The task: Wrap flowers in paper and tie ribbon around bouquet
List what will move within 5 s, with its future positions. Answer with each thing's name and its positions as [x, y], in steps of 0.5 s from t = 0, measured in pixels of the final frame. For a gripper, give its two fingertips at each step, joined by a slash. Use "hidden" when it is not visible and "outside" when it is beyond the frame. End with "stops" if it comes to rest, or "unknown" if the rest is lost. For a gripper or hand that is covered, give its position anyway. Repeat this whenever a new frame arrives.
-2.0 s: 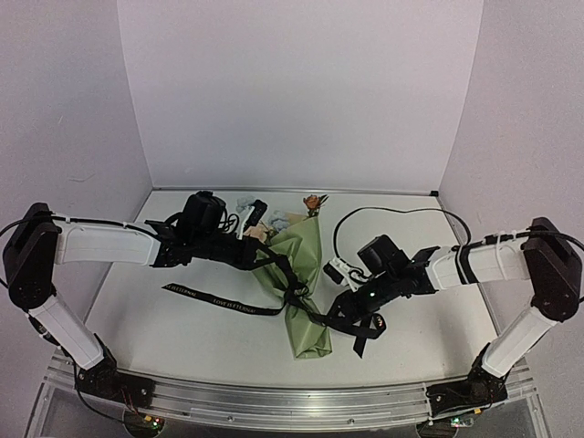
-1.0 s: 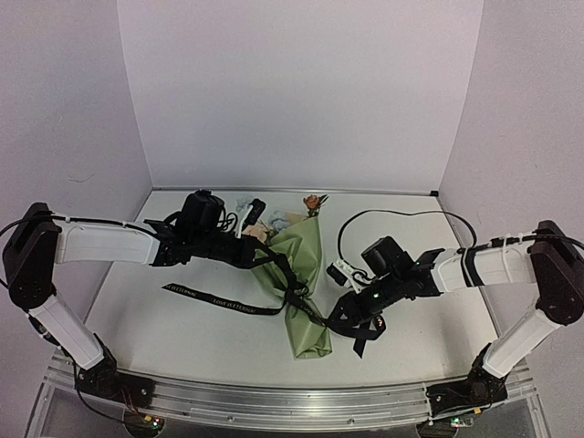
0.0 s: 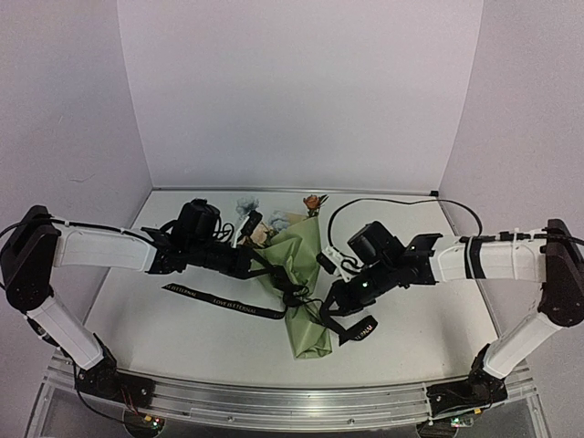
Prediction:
left gripper: [273, 271]/[273, 268] [271, 292]/[271, 289] [266, 309]/[268, 304] [253, 306]/[255, 300] [262, 306]/[265, 299] [273, 306]/[278, 298] [284, 307]/[290, 298] [287, 306]/[294, 296] [282, 304]/[295, 287] stops
right gripper: [321, 313]/[326, 315] [316, 308]/[320, 311] [311, 305]/[315, 310] [309, 313]/[314, 316] [306, 308]/[310, 313] [303, 303]/[306, 309] [299, 298]/[302, 305] [296, 296]/[300, 303] [295, 294]/[299, 302] [290, 290]/[293, 297] [284, 289]/[287, 296]

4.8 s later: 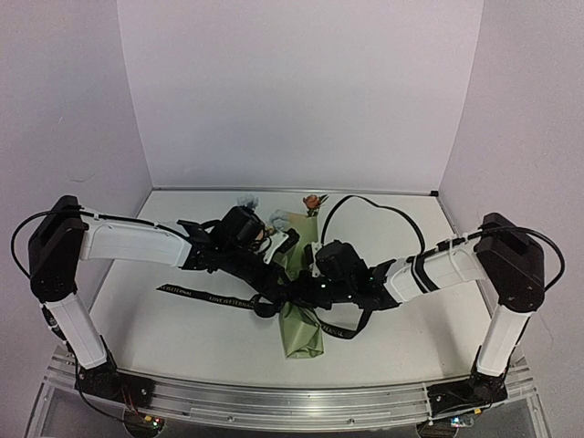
left gripper: [280, 305]/[292, 287] [278, 302]/[289, 290] [280, 290]/[293, 280] [274, 285]/[281, 279] [275, 288]/[280, 283] [278, 290]/[284, 286] [277, 288]/[283, 284] [276, 285]/[280, 282] [277, 283]/[280, 280] [285, 280]/[288, 277] [289, 277]/[291, 274]
right gripper: [286, 289]/[289, 297] [281, 289]/[284, 296] [280, 289]/[283, 295] [280, 290]/[283, 295] [280, 290]/[283, 296] [280, 289]/[283, 295] [280, 289]/[283, 295] [285, 291]/[287, 296] [289, 296]/[292, 300] [291, 305]/[294, 310] [289, 307]/[295, 314]

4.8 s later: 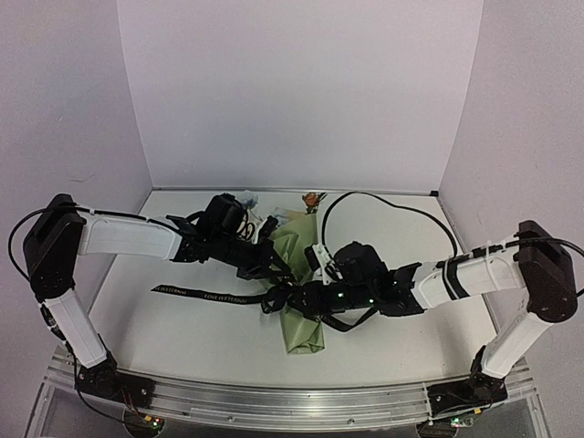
left gripper: [289, 276]/[291, 273] [289, 278]/[291, 276] [294, 276]/[296, 273] [301, 274]/[302, 271] [306, 271]/[307, 268] [304, 272]/[305, 269] [294, 277]/[296, 274] [273, 281]/[275, 278] [253, 286]/[254, 282] [247, 280]/[248, 276] [250, 281]/[251, 277]
right gripper: [287, 299]/[291, 306] [290, 315]/[300, 323] [291, 318]/[304, 328] [301, 307]/[311, 317] [309, 302]/[315, 311] [307, 304]/[312, 312] [314, 306]/[318, 311] [317, 313]/[323, 320] [320, 319]/[327, 329] [310, 312]/[320, 323] [298, 311]/[311, 324]

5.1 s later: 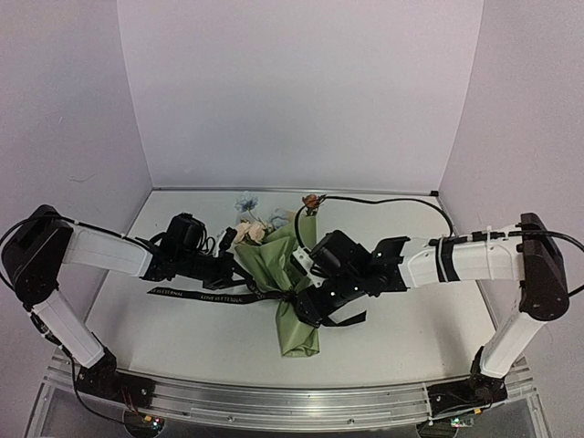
flower bouquet in green paper: [284, 267] [284, 267] [290, 269] [295, 271] [296, 271] [295, 271] [290, 269] stops
black ribbon with gold lettering: [265, 296] [265, 296] [271, 298] [276, 300] [278, 300] [277, 300] [270, 300] stops
left gripper: [251, 281]/[252, 277] [252, 279]/[253, 275] [251, 279]/[252, 276] [251, 281]/[252, 278] [257, 273]/[258, 269] [260, 269]/[261, 265] [257, 270]/[258, 267] [254, 271]/[255, 267] stops
right gripper: [296, 311]/[309, 325] [297, 306]/[307, 317] [318, 307]/[324, 313] [332, 306]/[337, 312] [328, 310]/[336, 317] [321, 320]/[331, 326] [302, 320]/[313, 327] [318, 316]/[327, 322] [322, 315]/[330, 321] [316, 307]/[326, 315] [309, 297]/[323, 308]

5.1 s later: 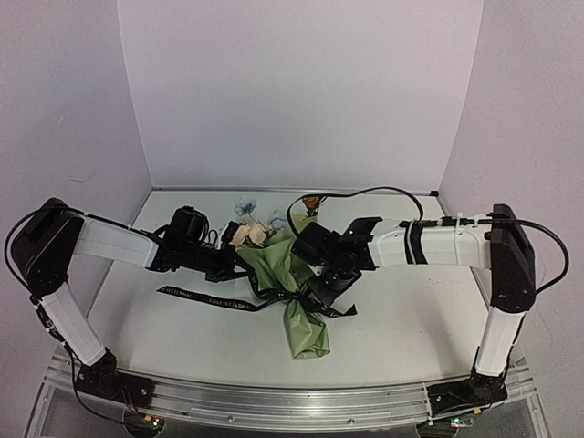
left gripper: [253, 274]/[254, 270] [254, 276]/[255, 272] [254, 277]/[255, 274] [254, 278]/[255, 274] [254, 277]/[255, 274] [253, 277]/[254, 274] [251, 277]/[251, 274] [244, 277]/[245, 273] [243, 276]/[244, 273] stops
right gripper: [308, 295]/[322, 307] [318, 295]/[328, 306] [309, 304]/[323, 318] [305, 315]/[323, 329] [308, 321]/[329, 333] [307, 318]/[329, 330] [306, 316]/[326, 327] [307, 312]/[329, 324] [306, 316]/[326, 329] [307, 317]/[324, 327] [318, 310]/[333, 320]

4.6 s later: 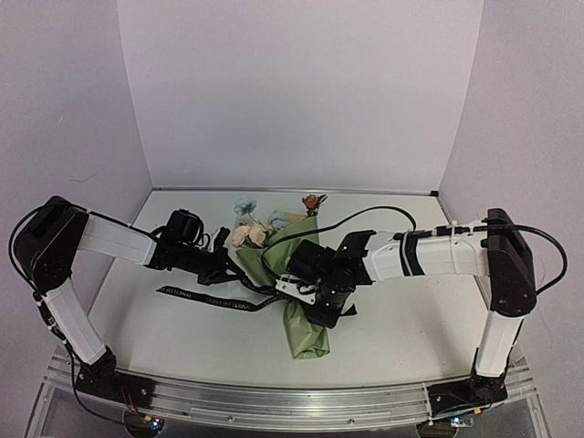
flower bouquet in green paper: [287, 268] [286, 269] [284, 269] [285, 268] [279, 267] [272, 270] stops
black ribbon with gold lettering: [265, 298] [265, 297] [265, 296] [266, 295] [261, 294] [254, 298] stops
left gripper: [243, 276]/[244, 273] [238, 277]/[239, 273] [233, 277]/[234, 274] [230, 280]/[230, 277] [220, 283]/[220, 280] [207, 284]/[208, 280] [210, 283]/[211, 279] [214, 282]/[215, 278] stops
right gripper: [308, 317]/[324, 327] [320, 309]/[334, 319] [332, 301]/[344, 312] [342, 300]/[348, 308] [337, 305]/[343, 311] [333, 310]/[341, 321] [318, 317]/[331, 332] [302, 304]/[316, 322] [287, 301]/[302, 316] stops

